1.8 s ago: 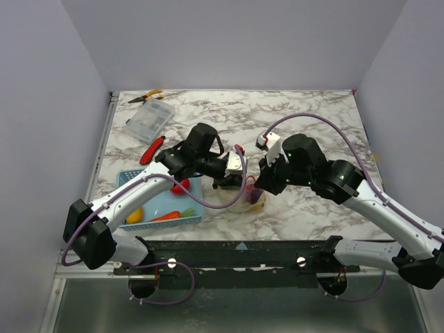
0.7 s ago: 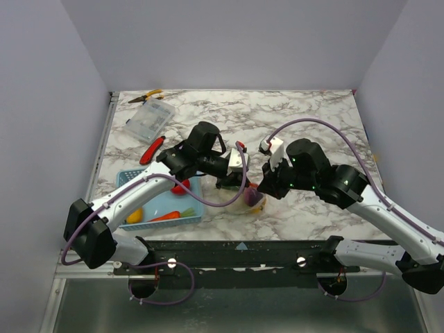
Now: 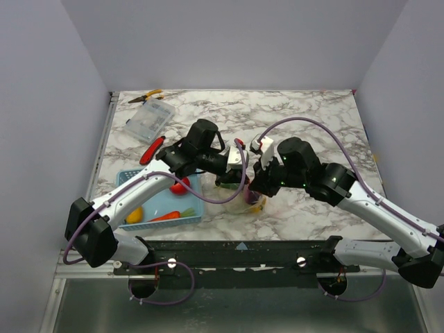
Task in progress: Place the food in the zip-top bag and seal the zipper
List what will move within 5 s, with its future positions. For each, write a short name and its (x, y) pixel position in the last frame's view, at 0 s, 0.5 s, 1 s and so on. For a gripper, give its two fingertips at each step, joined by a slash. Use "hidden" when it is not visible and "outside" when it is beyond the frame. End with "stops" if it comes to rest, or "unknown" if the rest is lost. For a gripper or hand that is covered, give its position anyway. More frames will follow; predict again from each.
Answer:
clear zip-top bag of vegetables: (239, 194) (239, 194) (239, 194) (239, 194) (239, 194) (238, 194) (238, 194) (238, 193) (239, 192) (243, 192) (249, 188)
robot's left gripper: (250, 183)/(250, 183) (249, 183)/(249, 183) (250, 186)/(250, 186) (250, 186)/(250, 186) (250, 184)/(249, 189) (259, 182)/(256, 193) (262, 183)/(259, 193) (261, 184)/(259, 190) (260, 183)/(260, 185) (255, 177)/(255, 178) (244, 168)/(244, 170)
robot's right gripper: (250, 184)/(250, 184) (246, 184)/(251, 177) (260, 190)/(267, 183) (258, 197)/(264, 190) (259, 193)/(259, 193) (259, 191)/(259, 191) (260, 192)/(260, 192) (259, 192)/(259, 192) (263, 185)/(263, 185) (275, 178)/(275, 178) (287, 174)/(287, 174)

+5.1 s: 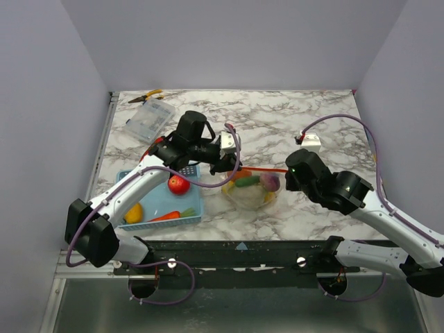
clear zip-top bag of vegetables: (250, 187) (253, 185) (255, 183) (255, 183) (255, 183) (255, 182) (257, 174) (269, 149) (276, 146) stops
robot's left gripper: (242, 166)/(242, 167) (228, 160)/(228, 161) (219, 156)/(219, 157) (218, 155)/(218, 157) (216, 156)/(216, 158) (200, 134)/(209, 154) (191, 121)/(207, 141) (193, 120)/(210, 140) (195, 121)/(213, 142) (184, 116)/(211, 136) (141, 116)/(174, 133)
robot's right gripper: (289, 174)/(289, 174) (291, 174)/(291, 174) (292, 173)/(292, 173) (292, 173)/(292, 173) (292, 173)/(292, 173) (293, 173)/(293, 173) (293, 154)/(293, 154) (309, 142)/(309, 142) (310, 145)/(314, 147) (306, 129)/(325, 135) (334, 124)/(360, 129)

